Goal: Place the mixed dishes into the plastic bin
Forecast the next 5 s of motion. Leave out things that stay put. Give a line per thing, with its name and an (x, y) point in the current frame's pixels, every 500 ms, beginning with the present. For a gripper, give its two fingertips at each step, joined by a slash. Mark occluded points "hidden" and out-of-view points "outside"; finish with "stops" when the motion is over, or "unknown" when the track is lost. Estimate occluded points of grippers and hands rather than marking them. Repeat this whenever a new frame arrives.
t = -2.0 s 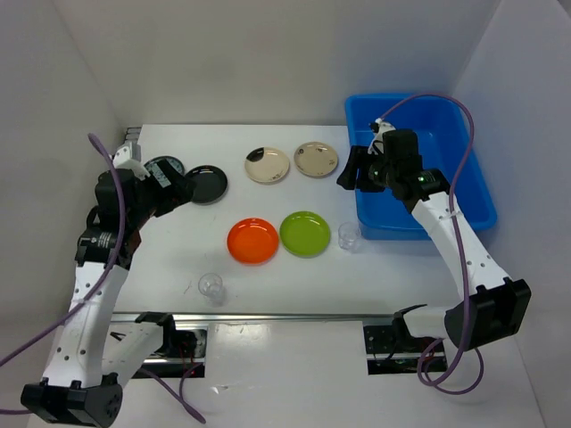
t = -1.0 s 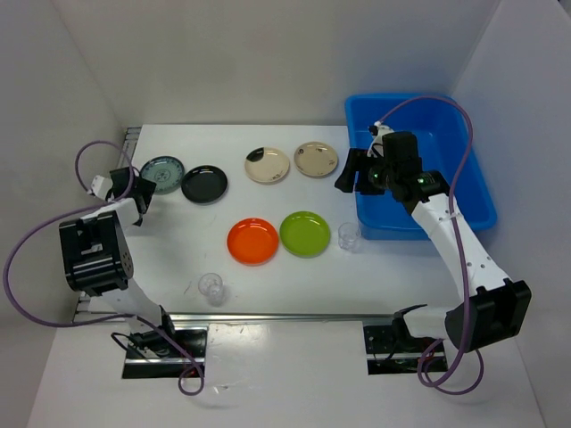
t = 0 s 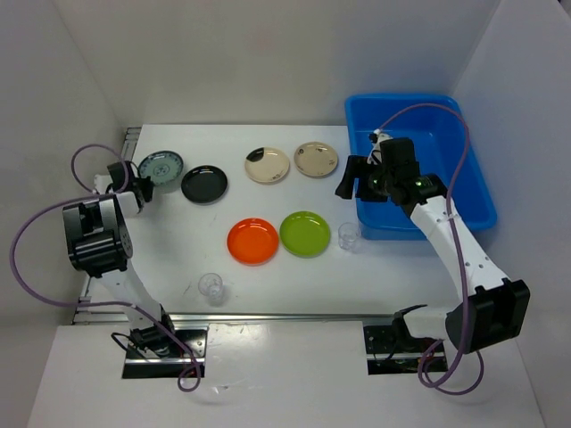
blue patterned plate: (161, 169) (239, 153) (270, 169) (309, 175) (368, 155) (404, 151) (401, 162) (386, 152) (391, 157) stops
robot's left gripper: (151, 183)/(151, 183) (210, 152)/(210, 152) (255, 184)/(255, 184) (264, 188)/(264, 188) (261, 181)/(277, 164) (243, 183)/(260, 167) (238, 192)/(256, 176) (238, 192)/(256, 176) (237, 193)/(256, 177) (210, 190)/(231, 174) (172, 203)/(183, 189)
robot's right gripper: (336, 191)/(358, 194) (313, 166)/(327, 168) (298, 164)/(312, 165) (305, 169)/(305, 169) (311, 165)/(311, 165) (434, 147)/(434, 147) (434, 170)/(434, 170) (402, 157)/(402, 157) (409, 160)/(413, 163) (396, 156)/(410, 163) (345, 139)/(365, 144)

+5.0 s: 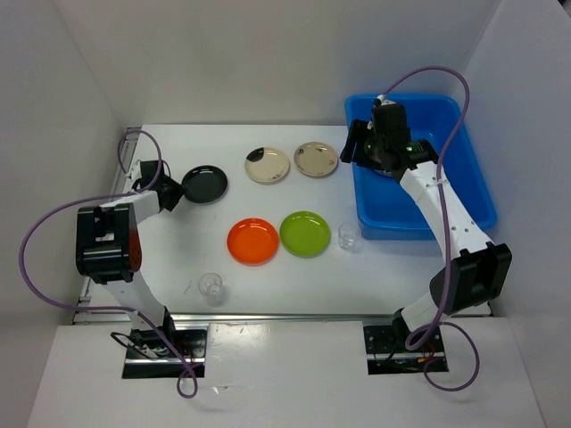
black plate: (204, 185) (205, 182) (209, 171) (246, 164) (265, 168) (267, 166) (341, 124) (402, 130) (399, 149) (395, 150) (389, 150)
robot's left gripper: (177, 200)/(183, 191) (184, 195)/(187, 191) (190, 187)/(190, 187) (227, 164)/(227, 164) (243, 178)/(243, 178) (242, 179)/(249, 169) (224, 173)/(239, 153) (221, 176)/(237, 157) (221, 176)/(237, 158) stops
robot's right gripper: (342, 156)/(362, 160) (338, 159)/(358, 163) (313, 171)/(332, 174) (284, 158)/(299, 162) (281, 155)/(290, 157) (286, 157)/(286, 157) (353, 124)/(353, 124) (429, 132)/(429, 132) (421, 151)/(421, 151) (415, 152)/(415, 152) (405, 152)/(413, 158)

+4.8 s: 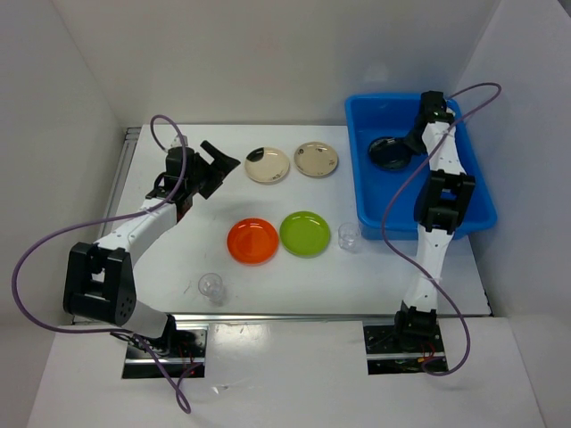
cream plate with dark patch: (267, 165) (267, 165) (267, 165) (267, 165) (268, 164) (268, 155) (289, 168) (296, 166) (292, 162) (309, 144) (382, 127)
robot's left gripper: (222, 180)/(238, 162) (222, 184)/(239, 167) (228, 185)/(242, 171) (235, 179)/(246, 166) (248, 170)/(248, 169) (249, 162)/(249, 162) (269, 168)/(269, 168) (272, 167)/(272, 167) (270, 160)/(270, 160) (262, 160)/(278, 143) (245, 171)/(262, 155)
robot's right gripper: (408, 150)/(412, 153) (402, 155)/(413, 163) (346, 130)/(365, 138) (348, 140)/(368, 147) (347, 140)/(367, 147) (322, 158)/(343, 164) (309, 134)/(326, 137) (311, 137)/(324, 140) (313, 148)/(313, 148) (317, 143)/(317, 143) (425, 124)/(425, 124)

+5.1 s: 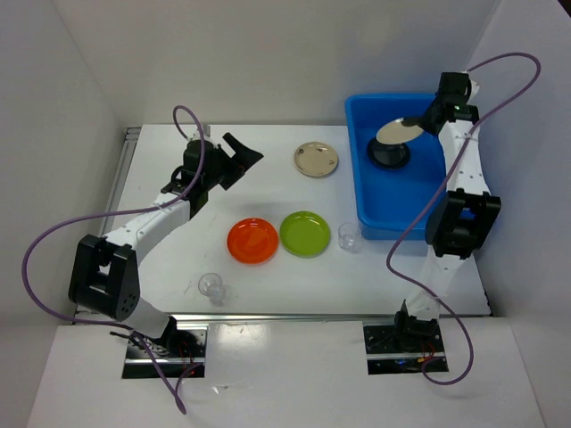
cream plate with dark patch: (401, 130) (394, 142) (388, 149) (386, 151) (386, 151) hidden hidden (386, 151) hidden hidden hidden
beige plate with small motifs: (316, 160) (316, 160) (316, 160) (316, 160) (316, 160) (316, 160) (305, 151) (290, 114) (304, 142) (309, 156) (309, 155)
robot's left gripper: (244, 171)/(261, 155) (243, 175)/(260, 160) (242, 181)/(260, 165) (249, 180)/(267, 167) (278, 175)/(286, 168) (300, 172)/(305, 168) (298, 168)/(298, 168) (275, 127)/(275, 127) (290, 168)/(290, 168) (291, 165)/(291, 165) (282, 166)/(298, 150)
robot's right gripper: (425, 128)/(425, 128) (415, 147)/(415, 147) (409, 150)/(413, 152) (404, 139)/(418, 147) (347, 132)/(367, 139) (351, 156)/(371, 163) (355, 160)/(375, 167) (339, 158)/(360, 163) (327, 140)/(345, 143) (332, 147)/(336, 148) (335, 144)/(335, 144)

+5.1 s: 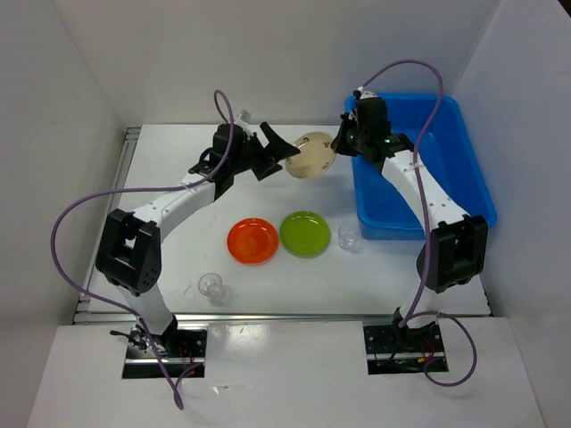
beige plate with small motifs: (310, 155) (411, 125) (398, 149) (387, 148) stops
orange plate: (252, 241) (252, 241) (252, 241) (252, 241) (252, 241) (252, 241) (253, 241) (264, 239) (273, 176) (283, 168) (287, 166)
robot's left gripper: (282, 165)/(298, 150) (256, 171)/(274, 157) (248, 173)/(267, 159) (247, 174)/(265, 159) (230, 184)/(251, 171) (224, 216)/(239, 210) (225, 237)/(231, 235) (241, 241)/(241, 241) (251, 173)/(251, 173) (262, 173)/(262, 173) (258, 182)/(271, 171)
robot's right gripper: (335, 144)/(335, 144) (438, 125)/(438, 125) (422, 148)/(422, 148) (411, 152)/(413, 153) (376, 144)/(392, 151) (314, 197)/(333, 197) (318, 203)/(338, 202) (324, 201)/(345, 201) (318, 185)/(344, 185) (306, 161)/(326, 163) (308, 159)/(308, 159)

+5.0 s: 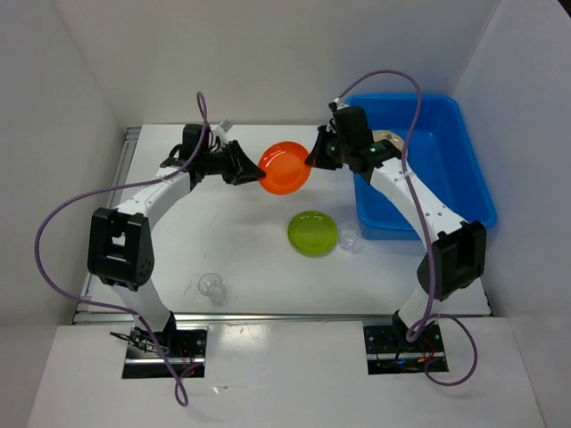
orange plate: (285, 168) (363, 127) (398, 131) (391, 136) (378, 140) (379, 141) (379, 141) (379, 141) (379, 141) hidden hidden
green plate: (312, 233) (312, 233) (312, 233) (312, 233) (312, 233) (312, 233) (313, 233) (320, 232) (290, 170) (298, 167) (299, 165)
robot's left gripper: (262, 178)/(265, 174) (252, 177)/(268, 162) (245, 182)/(261, 167) (243, 185)/(259, 170) (244, 186)/(259, 171) (258, 206)/(276, 195) (284, 232)/(289, 229) (300, 231)/(300, 231) (266, 168)/(266, 168) (277, 175)/(277, 175) (278, 173)/(278, 173)
robot's right gripper: (307, 161)/(307, 161) (372, 126)/(372, 126) (429, 134)/(429, 134) (414, 140)/(414, 140) (392, 142)/(400, 148) (409, 139)/(424, 150) (423, 125)/(442, 139) (409, 137)/(429, 150) (359, 159)/(378, 167) (325, 159)/(340, 165) (319, 160)/(321, 161)

